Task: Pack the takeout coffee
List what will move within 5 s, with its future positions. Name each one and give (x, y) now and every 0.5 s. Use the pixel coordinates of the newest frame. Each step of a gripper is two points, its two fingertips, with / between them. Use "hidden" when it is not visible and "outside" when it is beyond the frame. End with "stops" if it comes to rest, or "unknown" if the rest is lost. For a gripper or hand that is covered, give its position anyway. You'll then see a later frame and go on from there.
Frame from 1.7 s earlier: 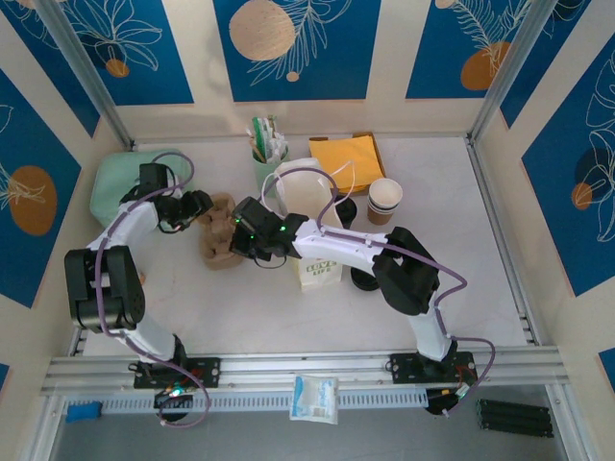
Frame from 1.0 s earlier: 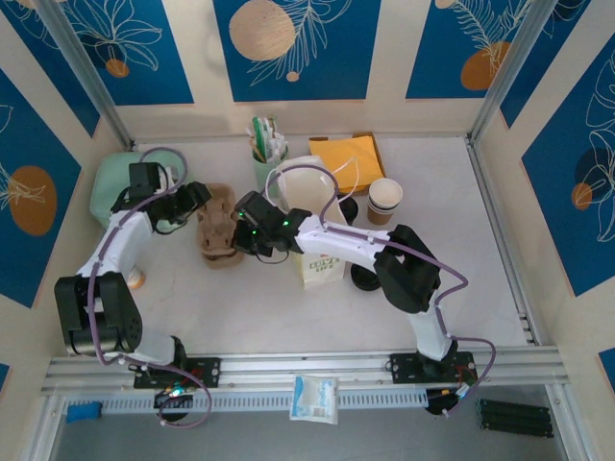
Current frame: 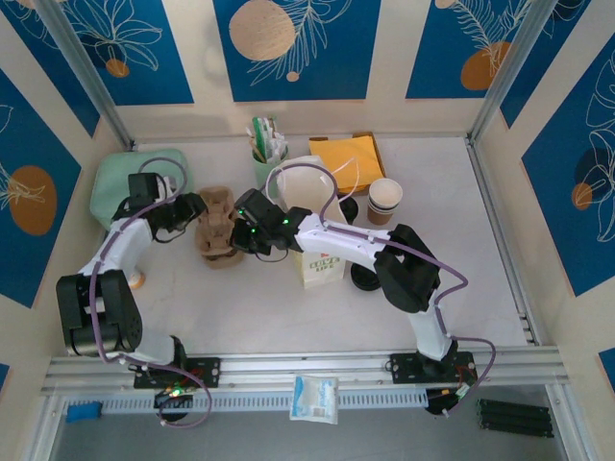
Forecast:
brown pulp cup carrier: (216, 221) (216, 221) (216, 221) (215, 220) (210, 214) (206, 208) (206, 205) stops
robot's left gripper: (194, 214)/(204, 207) (196, 211)/(203, 204) (197, 210)/(201, 206) (196, 206)/(196, 205) (190, 199)/(190, 198) (183, 191)/(183, 191) (179, 189)/(179, 189) (183, 191)/(183, 190) (183, 188)/(183, 187) stops
robot's right gripper: (236, 244)/(236, 244) (235, 244)/(236, 244) (236, 244)/(236, 244) (235, 244)/(236, 244) (225, 239)/(239, 241) (204, 229)/(223, 226) (202, 215)/(228, 207) (196, 213)/(221, 205) (201, 211)/(222, 205) (201, 209)/(218, 204) (204, 207)/(216, 204)

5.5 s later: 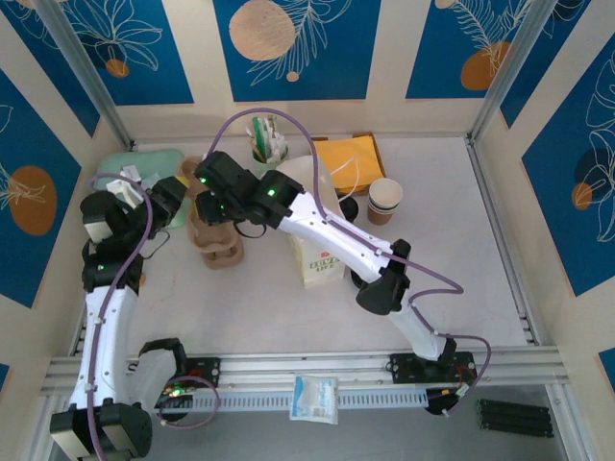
brown pulp cup carrier: (209, 204) (206, 196) (208, 179) (222, 214) (237, 218) (239, 219) (240, 219) (240, 217) (238, 212) (231, 207) (231, 215)
robot's left gripper: (183, 187)/(187, 180) (173, 173)/(181, 160) (162, 161)/(174, 142) (163, 158)/(176, 138) (172, 194)/(189, 173) (199, 217)/(215, 204) (208, 225)/(220, 217) (212, 225)/(219, 220) (213, 220)/(214, 219) (196, 213)/(197, 213) (197, 224)/(198, 223)
robot's right gripper: (205, 208)/(214, 205) (203, 203)/(211, 201) (208, 179)/(216, 177) (247, 151)/(255, 149) (238, 208)/(251, 204) (227, 229)/(246, 224) (237, 231)/(257, 226) (238, 228)/(258, 223) (238, 227)/(258, 223) (237, 227)/(260, 222) (230, 223)/(255, 215)

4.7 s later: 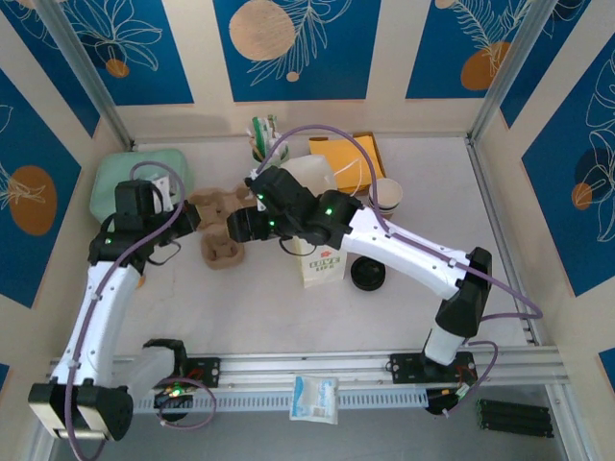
brown pulp cup carrier: (229, 208) (233, 219) (228, 221) (226, 220) (226, 219) (223, 219) (224, 202) (211, 184) (209, 184) (209, 184) (206, 194)
robot's left gripper: (196, 214)/(197, 213) (196, 227)/(197, 227) (192, 229)/(193, 229) (190, 226)/(191, 226) (190, 226)/(191, 226) (182, 227)/(198, 222) (156, 217)/(180, 206) (164, 203)/(181, 192) (184, 201)/(193, 193) (184, 199)/(190, 194) (185, 198)/(186, 198)
robot's right gripper: (235, 225)/(259, 219) (224, 222)/(250, 213) (222, 224)/(249, 214) (221, 227)/(246, 217) (219, 223)/(241, 214) (218, 221)/(237, 214) (218, 203)/(236, 201) (207, 184)/(224, 188) (205, 186)/(222, 190) (205, 186)/(221, 190) (201, 190)/(222, 195)

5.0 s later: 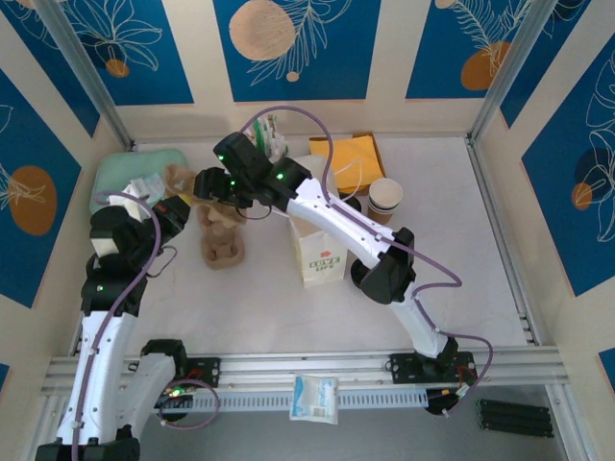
brown pulp cup carrier: (206, 194) (211, 188) (227, 188) (230, 199) (232, 204) (232, 199) (230, 196) (228, 196) (227, 194) (228, 188) (227, 185)
robot's left gripper: (185, 198)/(186, 198) (190, 191)/(190, 191) (200, 190)/(200, 190) (204, 201)/(204, 201) (203, 205)/(203, 205) (202, 200)/(202, 200) (201, 195)/(201, 195) (200, 191)/(200, 191) (199, 186)/(199, 186) (198, 181)/(199, 181) (198, 178)/(198, 178)
robot's right gripper: (201, 190)/(222, 195) (209, 202)/(233, 198) (226, 203)/(246, 192) (219, 215)/(237, 201) (231, 204)/(248, 191) (229, 201)/(244, 189) (228, 206)/(243, 194) (225, 206)/(236, 195) (224, 203)/(233, 194) (228, 193)/(240, 183) (223, 191)/(234, 181)

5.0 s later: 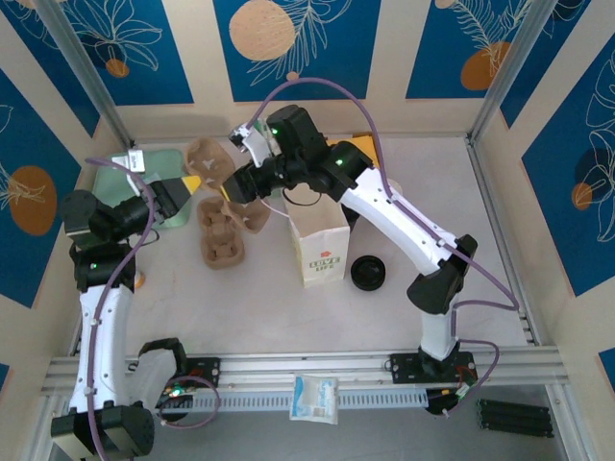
brown pulp cup carrier: (227, 185) (224, 189) (222, 183) (222, 171) (234, 134) (286, 129) (309, 143) (311, 160) (310, 172) (306, 183) (304, 188)
robot's left gripper: (198, 178)/(198, 178) (197, 178)/(197, 178) (196, 177)/(198, 177) (181, 154)/(187, 156) (171, 142)/(179, 142) (194, 141)/(207, 141) (228, 171)/(251, 172) (247, 183)/(267, 187) (259, 187)/(270, 190) (269, 196)/(270, 196) (265, 200)/(265, 200)
robot's right gripper: (223, 191)/(234, 181) (221, 193)/(228, 187) (221, 191)/(228, 185) (219, 174)/(226, 169) (235, 137)/(243, 132) (290, 124)/(300, 122) (312, 145)/(322, 145) (300, 161)/(311, 161) (305, 169)/(315, 168) (301, 176)/(311, 174) (301, 183)/(311, 182)

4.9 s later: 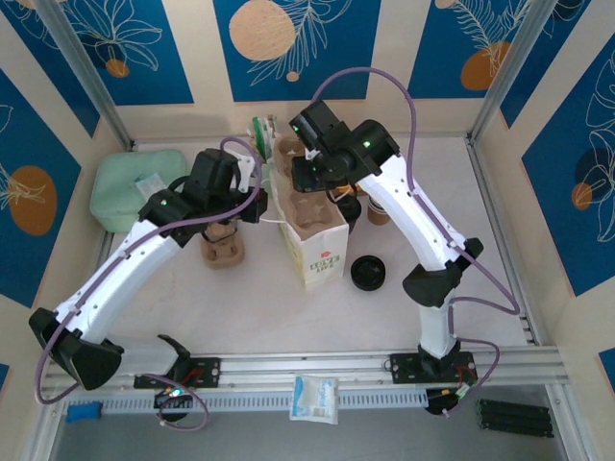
brown pulp cup carrier: (305, 187) (301, 190) (301, 194) (302, 198) (303, 201) (305, 206) (306, 212) (307, 217) (308, 223) (309, 228) (310, 233)
robot's right gripper: (302, 181)/(312, 180) (297, 185)/(307, 183) (298, 188)/(308, 186) (299, 193)/(309, 190) (300, 197)/(309, 195) (302, 203)/(311, 201) (303, 211)/(312, 208) (303, 217)/(312, 215) (304, 226)/(312, 224) (306, 235)/(313, 233) (307, 241)/(314, 239)

